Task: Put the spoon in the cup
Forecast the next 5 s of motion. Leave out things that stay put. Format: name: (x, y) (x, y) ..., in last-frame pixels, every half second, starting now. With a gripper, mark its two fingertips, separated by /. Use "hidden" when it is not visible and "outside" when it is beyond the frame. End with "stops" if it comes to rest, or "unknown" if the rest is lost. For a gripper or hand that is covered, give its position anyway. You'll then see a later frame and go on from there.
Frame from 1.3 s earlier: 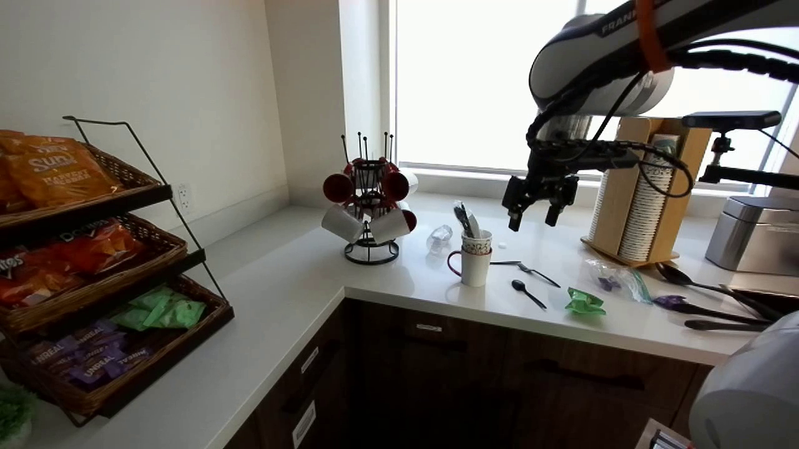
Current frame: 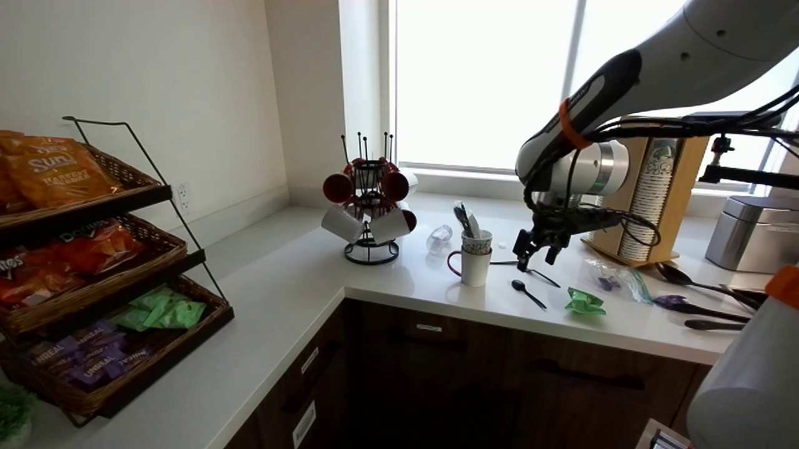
black plastic spoon: (528, 293) (528, 293) (528, 293) (528, 293) (526, 291) (519, 284) (519, 227) (500, 187) (495, 178) stops
gripper: (548, 263)/(522, 270) (547, 283)/(522, 290) (540, 283)/(519, 291) (534, 290)/(525, 294) (532, 296)/(528, 297) (524, 289)/(523, 290) (521, 231)/(519, 231) (500, 190)/(498, 191) (496, 182)/(494, 182) (500, 189)/(497, 189) (490, 185)/(488, 185)

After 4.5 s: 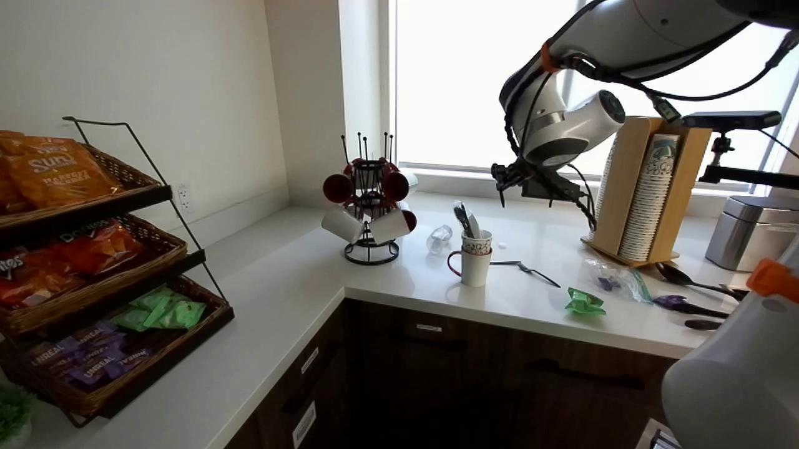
black plastic spoon: (498, 183) (493, 183) (488, 185) (486, 193) (483, 201) (482, 201) (481, 201) (481, 205) (479, 216) (473, 224) (470, 230)
gripper: (500, 188)/(498, 188) (491, 185)/(489, 185) (490, 191)/(488, 191) (485, 204)/(483, 204) (484, 206)/(482, 206) (479, 198)/(477, 198) (483, 182)/(481, 182) (481, 212)/(479, 212) (478, 220)/(477, 220) (477, 229)/(471, 230) (490, 216)/(470, 217)

